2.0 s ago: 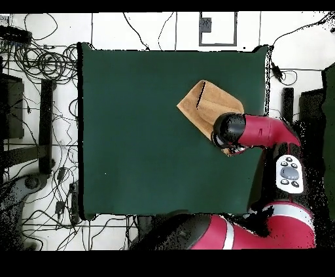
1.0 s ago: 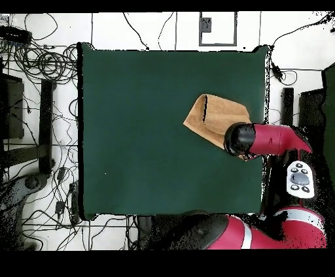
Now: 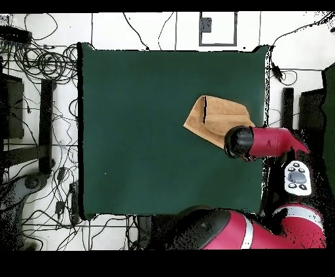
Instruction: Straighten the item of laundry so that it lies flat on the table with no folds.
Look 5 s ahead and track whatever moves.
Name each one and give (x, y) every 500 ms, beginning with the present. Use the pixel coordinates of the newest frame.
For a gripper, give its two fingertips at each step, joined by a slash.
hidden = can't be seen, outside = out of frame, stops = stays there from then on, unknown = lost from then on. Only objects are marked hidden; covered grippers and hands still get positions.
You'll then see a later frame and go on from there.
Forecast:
gripper: (249, 146)/(254, 155) (251, 145)/(255, 154) (240, 133)/(243, 143) (230, 124)/(232, 134) (228, 121)/(229, 131) (231, 107)/(231, 117) (229, 91)/(228, 101) (223, 85)/(221, 95) (214, 84)/(212, 95) (207, 89)/(207, 99) (191, 103)/(192, 113)

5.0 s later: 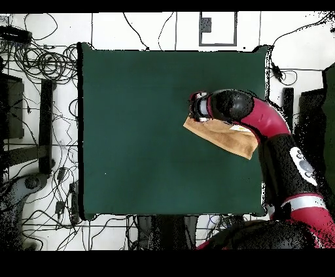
gripper: (190, 104)/(192, 114) (195, 117)/(198, 127) (202, 118)/(205, 128) (206, 117)/(208, 127) (208, 117)/(210, 127) (207, 119)/(210, 129) (209, 120)/(212, 130) (213, 119)/(216, 129) (213, 118)/(216, 128) (213, 117)/(215, 126) (211, 115)/(213, 125)

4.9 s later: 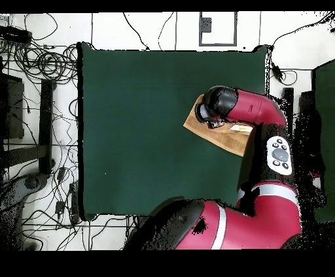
gripper: (212, 115)/(214, 125) (208, 117)/(210, 126) (209, 120)/(210, 124) (209, 122)/(209, 122) (210, 123)/(210, 123) (227, 115)/(227, 115) (243, 99)/(243, 99) (242, 109)/(242, 109) (239, 116)/(239, 116) (237, 111)/(237, 111) (233, 105)/(233, 105)

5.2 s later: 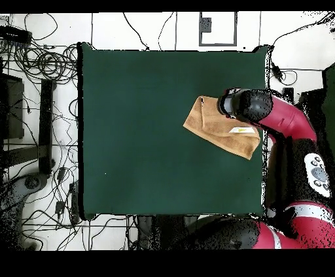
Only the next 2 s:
gripper: (229, 101)/(229, 101) (221, 95)/(221, 95) (215, 84)/(215, 84) (204, 75)/(204, 75) (196, 75)/(196, 75)

